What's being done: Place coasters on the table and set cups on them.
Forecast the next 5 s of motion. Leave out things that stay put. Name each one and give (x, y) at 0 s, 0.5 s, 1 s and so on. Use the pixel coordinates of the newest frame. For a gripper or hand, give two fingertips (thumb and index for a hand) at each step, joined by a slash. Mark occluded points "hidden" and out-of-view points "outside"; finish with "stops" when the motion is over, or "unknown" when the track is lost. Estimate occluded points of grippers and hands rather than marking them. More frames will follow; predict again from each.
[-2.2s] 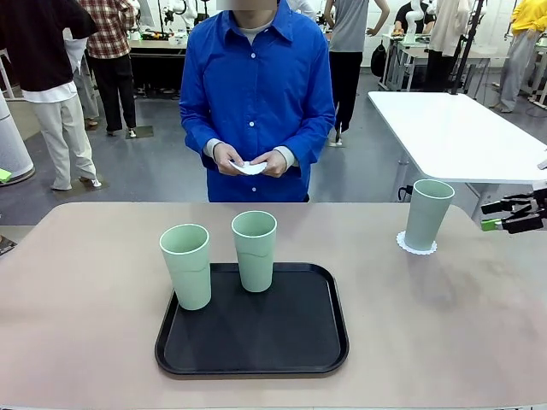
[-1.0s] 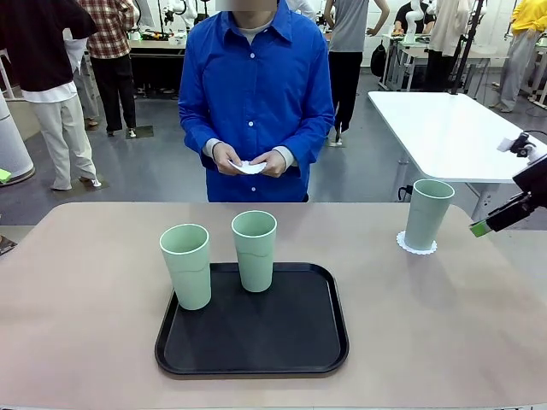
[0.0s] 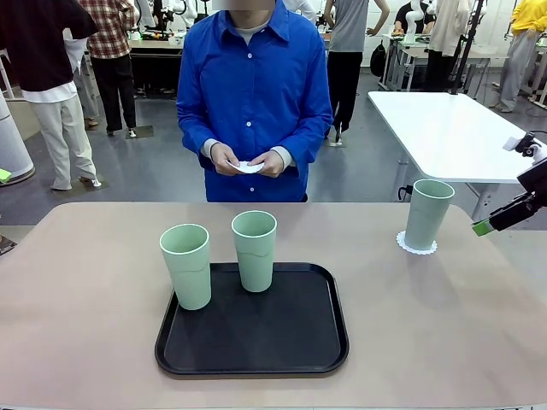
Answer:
white scalloped coaster: (246, 167) (246, 167) (248, 166) (250, 166) (250, 166) (250, 165) (250, 163) (250, 163) (250, 164) (241, 169) (204, 183)
hand on the left: (238, 164)/(238, 172) (239, 164)/(238, 172) (241, 164)/(240, 171) (243, 163)/(242, 171) (244, 163)/(243, 171) (244, 162)/(242, 170) (243, 161)/(242, 168) (243, 161)/(242, 169) (241, 163)/(241, 170) (232, 168)/(230, 175) (193, 181)/(188, 185)
hand on the right: (249, 164)/(256, 172) (251, 165)/(256, 172) (255, 165)/(258, 172) (257, 164)/(260, 172) (257, 164)/(261, 172) (257, 163)/(260, 171) (257, 162)/(260, 169) (258, 161)/(261, 168) (260, 162)/(260, 170) (263, 163)/(257, 171) (266, 160)/(256, 168)
robot's right gripper: (494, 219)/(476, 231) (494, 219)/(476, 231) (494, 219)/(476, 231) (494, 219)/(476, 231) (515, 239)/(495, 250) (545, 236)/(521, 239) (536, 232)/(518, 230) (543, 219)/outside outside outside outside

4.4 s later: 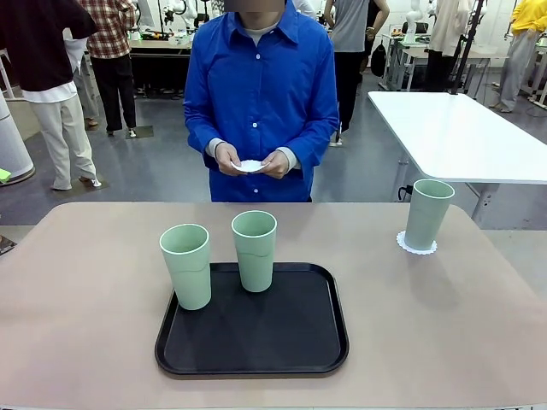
white scalloped coaster: (249, 166) (212, 180) (161, 204) (117, 234) (114, 241) stops
white scalloped coaster: (254, 167) (255, 164) (257, 161) (260, 160) (259, 160) (249, 164) (243, 165) (243, 163) (253, 164) (261, 164) (263, 165)
hand on the left: (239, 165)/(238, 173) (201, 179)/(196, 183) (151, 200)/(142, 200) (107, 224)/(96, 225) (117, 220)/(110, 225) (203, 178)/(202, 184) (235, 161)/(237, 168) (234, 160)/(237, 167) (244, 160)/(245, 168) (252, 161)/(253, 168) (255, 161)/(255, 168)
hand on the right: (262, 163)/(257, 172) (266, 161)/(256, 168) (270, 158)/(255, 165) (272, 156)/(258, 164) (270, 157)/(257, 165) (257, 161)/(250, 168) (250, 162)/(244, 169) (248, 162)/(244, 168) (256, 162)/(255, 169) (264, 162)/(263, 169) (266, 162)/(266, 169)
robot's left gripper: (8, 182)/outside (8, 182)/outside (8, 182)/outside (8, 182)/outside (8, 182)/outside (8, 182)/outside (9, 181)/outside (58, 181)/(44, 184) (97, 210)/(87, 186) (101, 217)/(92, 192) (121, 210)/(121, 183)

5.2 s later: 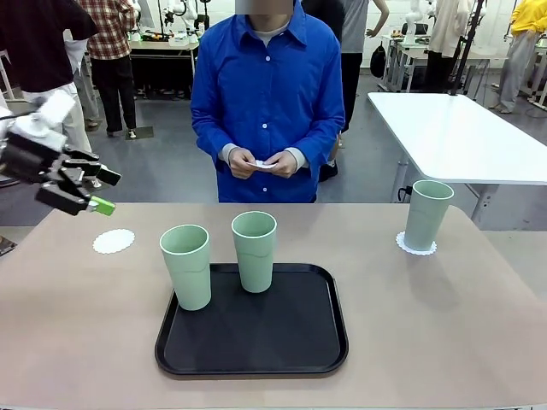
white scalloped coaster: (262, 165) (263, 163) (263, 163) (261, 161) (258, 161) (256, 161) stops
robot's left gripper: (115, 210)/(120, 182) (90, 241)/(110, 212) (109, 263)/(127, 234) (107, 264)/(125, 235) (125, 275)/(144, 248) (144, 273)/(161, 246) (155, 280)/(173, 252) (163, 283)/(181, 255) (169, 288)/(188, 260) (176, 291)/(195, 264) (180, 292)/(199, 264)

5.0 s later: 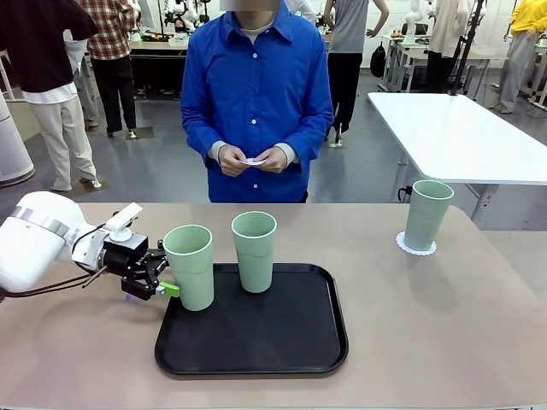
light green cup: (191, 266) (192, 265) (193, 264) (179, 237) (158, 186) (130, 157) (97, 146) (66, 136) (59, 140) (68, 152) (81, 172)
robot's left gripper: (180, 292)/(199, 264) (185, 293)/(204, 265) (197, 290)/(209, 272) (188, 281)/(203, 258) (157, 209)/(175, 192) (151, 196)/(171, 178) (117, 177)/(131, 163) (65, 154)/(71, 145) (64, 155)/(69, 145) (76, 177)/(88, 162) (82, 205)/(96, 186)

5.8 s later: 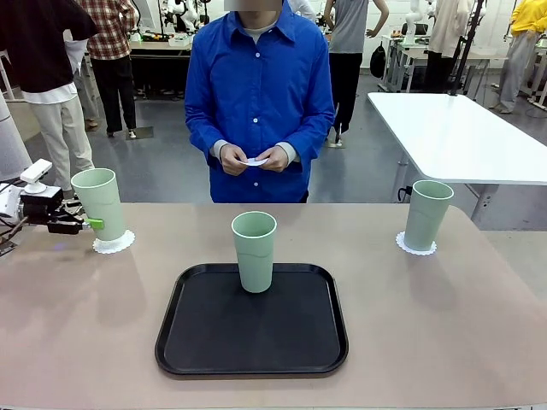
robot's left gripper: (105, 224)/(116, 207) (105, 227)/(116, 211) (108, 229)/(119, 213) (109, 231)/(120, 215) (105, 234)/(119, 215) (105, 236)/(119, 218) (104, 236)/(119, 218) (99, 233)/(114, 215) (91, 234)/(106, 216) (65, 226)/(79, 208) (37, 209)/(40, 192)

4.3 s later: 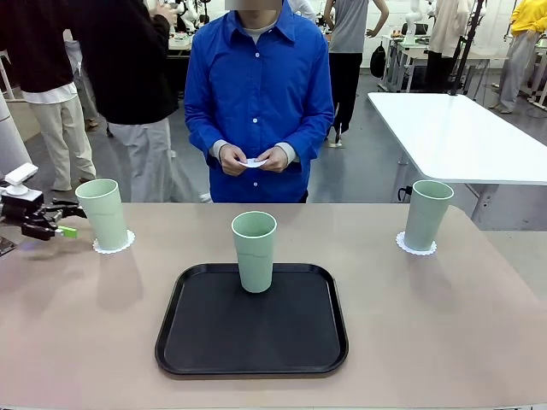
robot's left gripper: (80, 233)/(96, 215) (43, 213)/(50, 195) (37, 201)/(37, 183) (27, 197)/(30, 181) (27, 196)/(29, 179) (19, 193)/(14, 180) outside outside outside outside outside

